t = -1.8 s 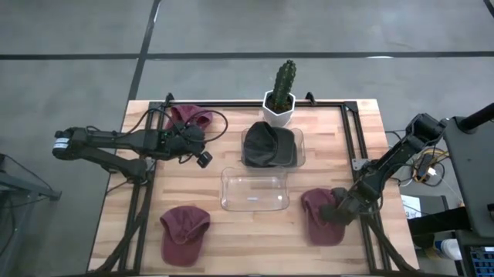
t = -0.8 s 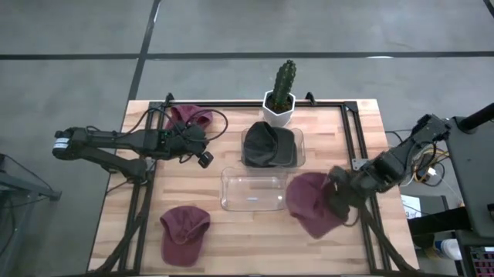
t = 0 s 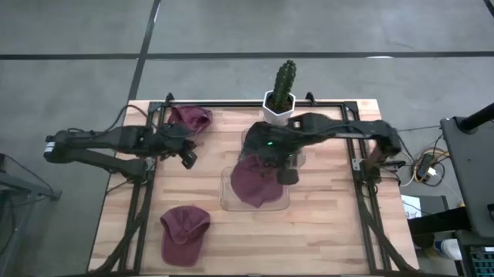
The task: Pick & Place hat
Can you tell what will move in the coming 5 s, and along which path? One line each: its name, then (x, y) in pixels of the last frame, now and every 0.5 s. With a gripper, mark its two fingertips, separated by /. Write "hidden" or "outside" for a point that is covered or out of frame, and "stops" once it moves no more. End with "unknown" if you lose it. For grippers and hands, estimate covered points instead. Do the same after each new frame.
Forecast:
maroon baseball cap: (257, 180) (253, 189) stops
robot's left gripper: (194, 142)/(196, 144) (190, 143)/(192, 145) (191, 146)/(192, 148) (191, 145)/(193, 148) (191, 146)/(193, 148) (186, 182)/(187, 183) (177, 192)/(179, 194) (171, 201)/(173, 203) (167, 220)/(170, 221) (163, 227)/(166, 229) (162, 228)/(165, 229)
robot's right gripper: (270, 167)/(270, 167) (261, 176)/(261, 176) (261, 177)/(261, 176) (262, 180)/(260, 176) (261, 177)/(259, 170) (270, 174)/(269, 168) (284, 166)/(284, 162) (298, 162)/(297, 159) (300, 164)/(299, 161) stops

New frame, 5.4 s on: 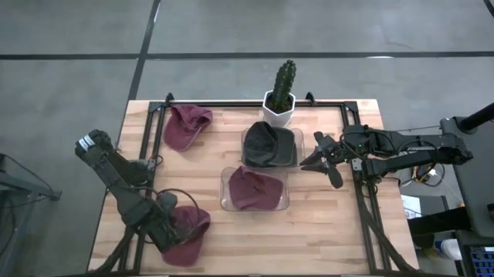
maroon baseball cap: (184, 235) (184, 235) (184, 235) (184, 235) (185, 235) (185, 235) (186, 236) (188, 237) (206, 232) (217, 205) (228, 173)
robot's left gripper: (168, 223)/(171, 225) (171, 221)/(174, 222) (170, 219)/(174, 221) (168, 221)/(178, 226) (162, 233)/(173, 236) (164, 233)/(175, 236) (169, 235)/(179, 238) (177, 238)/(178, 238) (189, 238)/(190, 239) (224, 188)/(225, 189) (233, 149)/(234, 149)
robot's right gripper: (301, 169)/(300, 166) (301, 169)/(300, 166) (301, 169)/(300, 166) (301, 169)/(300, 166) (301, 169)/(300, 166) (301, 169)/(300, 166) (301, 169)/(300, 166) (301, 169)/(300, 166) (301, 169)/(300, 166) (294, 172)/(290, 166) (279, 167)/(275, 155)

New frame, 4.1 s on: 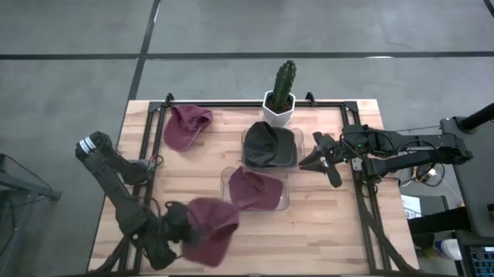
maroon baseball cap: (209, 231) (219, 199) (230, 167) (240, 135) (240, 140) (240, 144) (241, 145) (242, 145) (243, 147) (252, 152) (262, 170)
robot's left gripper: (199, 232)/(200, 232) (228, 176)/(228, 177) (232, 145)/(233, 146) (231, 139)/(232, 139) (237, 141)/(238, 141) (235, 140)/(236, 141) (233, 143)/(234, 143) (234, 143)/(235, 144) (237, 148)/(240, 149) (239, 163)/(242, 165) (228, 190)/(230, 194)
robot's right gripper: (300, 169)/(299, 166) (291, 173)/(287, 165) (276, 164)/(273, 151) (275, 150)/(274, 137) (268, 143)/(268, 130) (247, 156)/(246, 143) (254, 146)/(255, 137) (259, 143)/(260, 137) (260, 138)/(260, 138) (268, 134)/(268, 134) (275, 161)/(275, 161)

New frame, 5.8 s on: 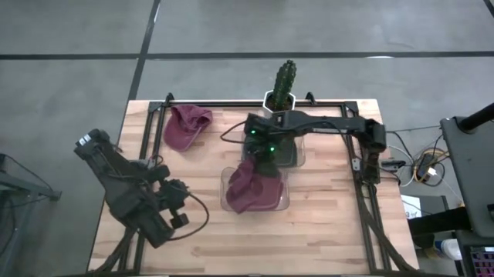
robot's left gripper: (188, 189)/(190, 192) (183, 181)/(184, 185) (182, 181)/(184, 184) (182, 181)/(184, 184) (182, 181)/(184, 184) (182, 181)/(184, 184) (182, 181)/(184, 184) (182, 181)/(184, 184) (182, 181)/(184, 184) (182, 181)/(184, 184) (189, 170)/(190, 173)
robot's right gripper: (254, 173)/(254, 173) (250, 179)/(250, 178) (251, 180)/(251, 178) (253, 184)/(252, 178) (256, 182)/(256, 175) (248, 177)/(247, 169) (242, 177)/(242, 174) (240, 179)/(240, 179) (240, 181)/(239, 178) (232, 179)/(231, 172) (245, 170)/(244, 166)

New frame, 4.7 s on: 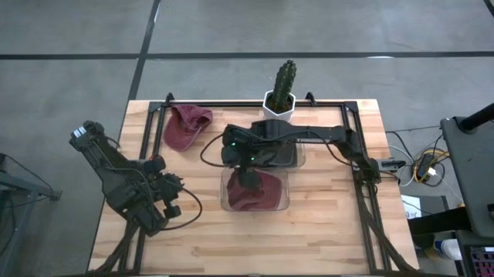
robot's left gripper: (183, 180)/(184, 184) (191, 162)/(193, 165) (198, 144)/(201, 147) (200, 130)/(202, 133) (186, 111)/(189, 112) (177, 101)/(180, 102) (185, 106)/(189, 108) (179, 105)/(187, 110) (174, 104)/(183, 106) stops
robot's right gripper: (231, 176)/(230, 169) (253, 166)/(253, 163) (274, 159)/(274, 156) (287, 159)/(287, 156) stops

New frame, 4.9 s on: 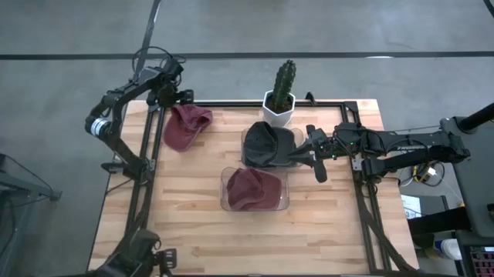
maroon baseball cap: (186, 126) (186, 127) (187, 129) (187, 130) (188, 131) (194, 132) (199, 132) (201, 129) (205, 117) (210, 99) (241, 103)
robot's left gripper: (171, 105)/(181, 104) (171, 112)/(182, 111) (180, 122)/(190, 122) (165, 108)/(176, 108) (167, 119)/(178, 119) (180, 132)/(191, 131) (185, 129)/(194, 128) (189, 129)/(189, 129) (185, 110)/(185, 110) (194, 97)/(194, 97) (230, 109)/(230, 109)
robot's right gripper: (288, 158)/(287, 156) (288, 159)/(287, 155) (288, 159)/(287, 156) (288, 159)/(287, 156) (288, 159)/(287, 156) (288, 160)/(287, 156) (288, 159)/(288, 156) (288, 160)/(288, 156) (288, 159)/(288, 156) (287, 152)/(287, 148) (288, 145)/(287, 134)

